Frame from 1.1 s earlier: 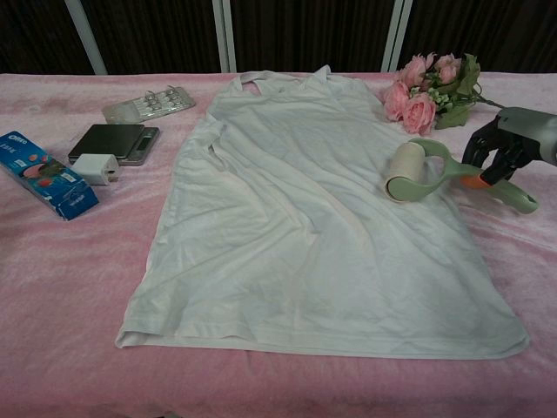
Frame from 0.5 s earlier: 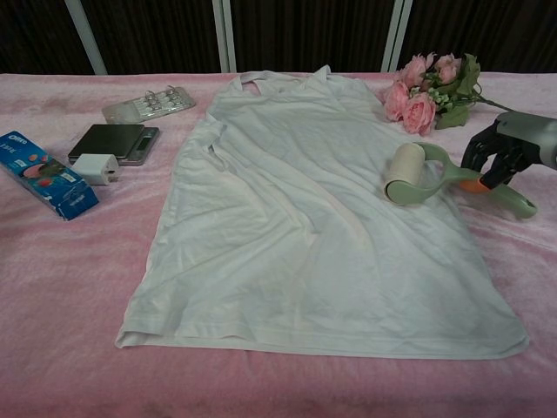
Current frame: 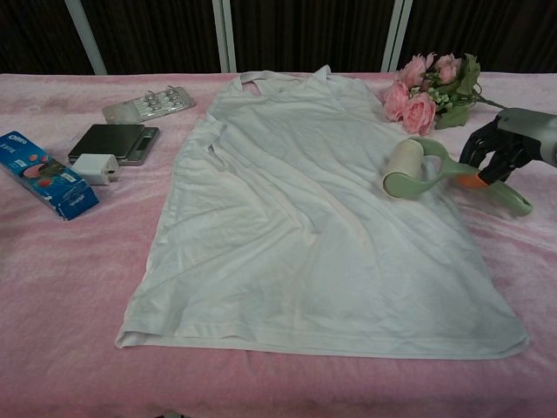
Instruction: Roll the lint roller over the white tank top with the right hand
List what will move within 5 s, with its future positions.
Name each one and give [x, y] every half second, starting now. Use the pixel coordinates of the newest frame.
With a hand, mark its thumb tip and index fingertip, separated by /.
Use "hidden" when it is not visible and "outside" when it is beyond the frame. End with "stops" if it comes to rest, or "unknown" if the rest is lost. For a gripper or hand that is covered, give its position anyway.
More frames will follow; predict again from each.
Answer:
green lint roller: [443, 174] [442, 161] [434, 150] [417, 152] [391, 163] [359, 162] [335, 165] [373, 172] [417, 178] [411, 182] [354, 182]
right robot hand: [461, 179]/[462, 167] [460, 166]/[461, 155] [448, 151]/[449, 139] [427, 148]/[426, 136] [401, 160]/[400, 147] [367, 159]/[366, 146] [346, 162]/[344, 149] [386, 169]/[384, 156] [431, 175]/[428, 161] [422, 178]/[420, 164] [363, 176]/[361, 163]

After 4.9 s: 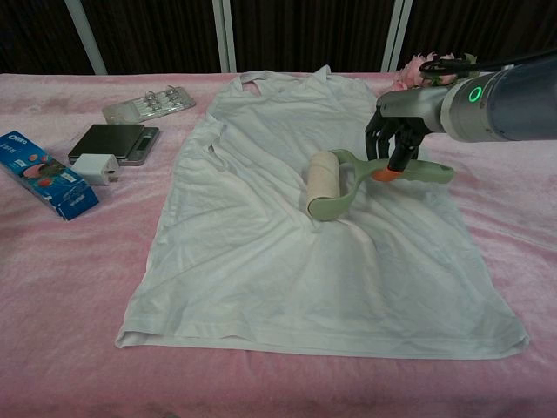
green lint roller: [366, 181] [325, 184] [335, 184] [382, 183] [434, 178] [456, 153] [507, 135] [514, 152] [511, 168] [513, 172] [513, 172]
right robot hand: [375, 175]/[373, 163] [336, 178]/[334, 165] [348, 177]/[346, 164] [395, 177]/[392, 164] [446, 172]/[442, 159] [469, 148]/[468, 136] [522, 132]/[523, 121] [526, 149]/[527, 138] [528, 161]/[525, 145] [546, 160]/[529, 128] outside

